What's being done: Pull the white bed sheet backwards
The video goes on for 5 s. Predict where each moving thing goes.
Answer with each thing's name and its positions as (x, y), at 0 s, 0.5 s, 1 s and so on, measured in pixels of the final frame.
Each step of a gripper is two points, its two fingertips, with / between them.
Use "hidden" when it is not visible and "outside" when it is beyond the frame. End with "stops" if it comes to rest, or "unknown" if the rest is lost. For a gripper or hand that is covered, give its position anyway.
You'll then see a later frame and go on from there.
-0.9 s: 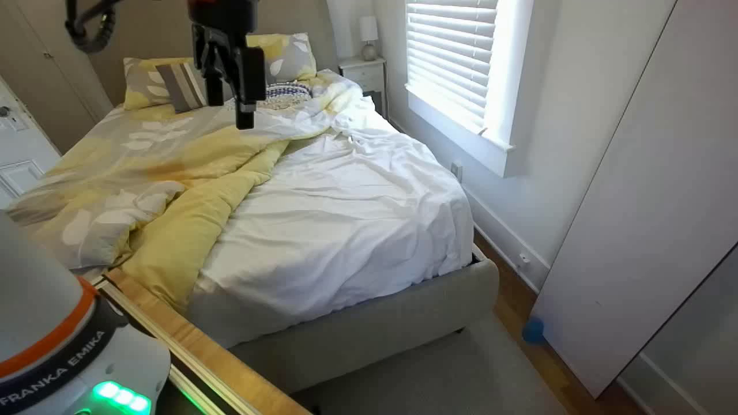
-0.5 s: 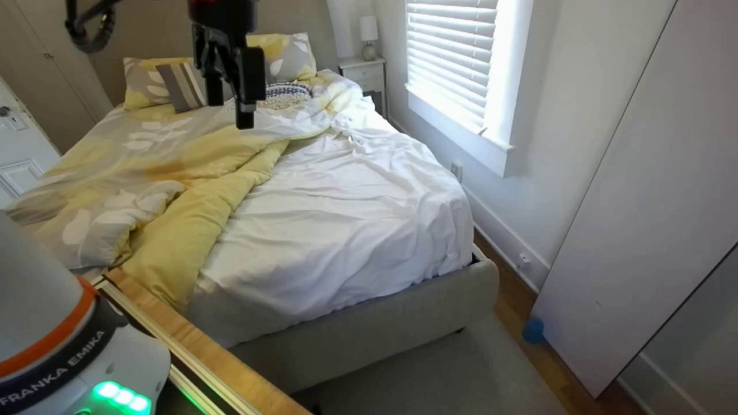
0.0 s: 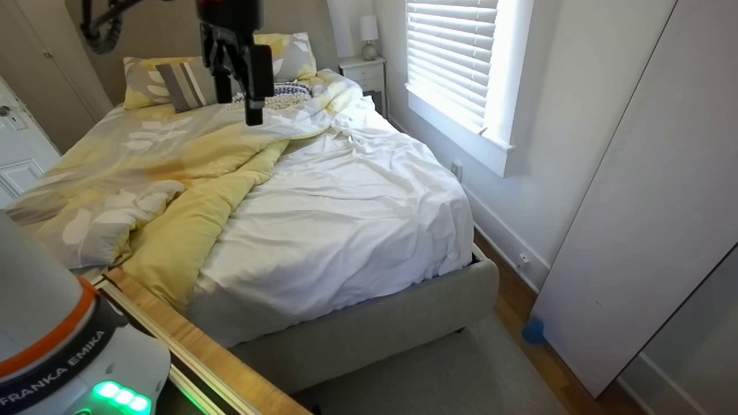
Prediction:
gripper: (256, 125)/(228, 106) (308, 126)/(282, 110) (368, 148)/(344, 132) (402, 178)/(379, 162) (406, 183)/(383, 166) (405, 187)/(382, 169) (417, 196)/(395, 178) (419, 207)/(405, 194) (421, 206)/(411, 198) (419, 208)/(417, 206) (419, 199)/(419, 199)

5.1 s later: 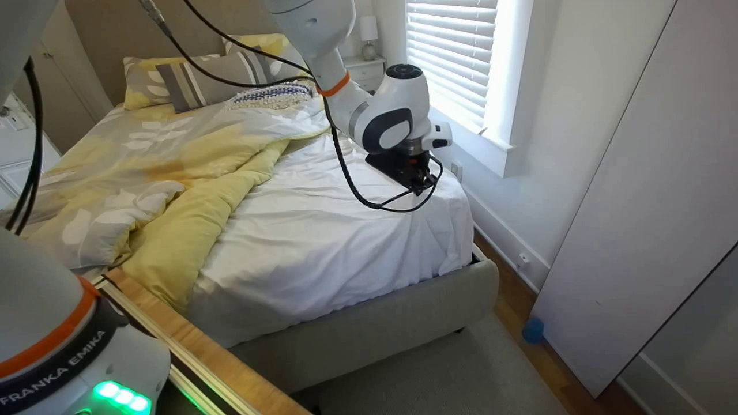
white bed sheet: (334, 225) (334, 224) (334, 223) (333, 222) (332, 222) (326, 222) (305, 225) (295, 224) (294, 224) (272, 218) (249, 212)
gripper: (419, 194)/(418, 194) (385, 188)/(385, 188) (329, 191)/(329, 191) (298, 194)/(298, 194) (294, 193)/(293, 193) (269, 187)/(268, 187) (204, 187)/(203, 187) (195, 190)/(195, 190) (196, 188)/(195, 188) (162, 173)/(162, 173) (121, 176)/(120, 176)

